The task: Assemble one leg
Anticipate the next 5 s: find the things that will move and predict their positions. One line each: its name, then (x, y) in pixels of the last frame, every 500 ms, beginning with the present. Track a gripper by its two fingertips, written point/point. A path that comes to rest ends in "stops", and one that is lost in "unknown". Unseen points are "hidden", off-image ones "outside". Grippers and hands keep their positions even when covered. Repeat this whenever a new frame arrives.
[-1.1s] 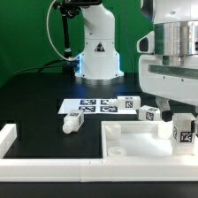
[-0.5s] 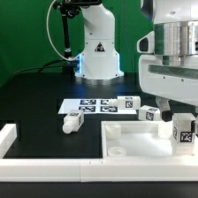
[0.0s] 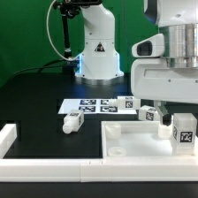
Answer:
gripper: (171, 125)/outside (169, 126)/outside (175, 130)/outside (177, 129)/(195, 131) (177, 126)/(188, 131) (180, 125)/(187, 131) (168, 125)/outside (164, 128)/outside (174, 129)/(193, 130) (177, 128)/(193, 132) (185, 128)/(189, 134)

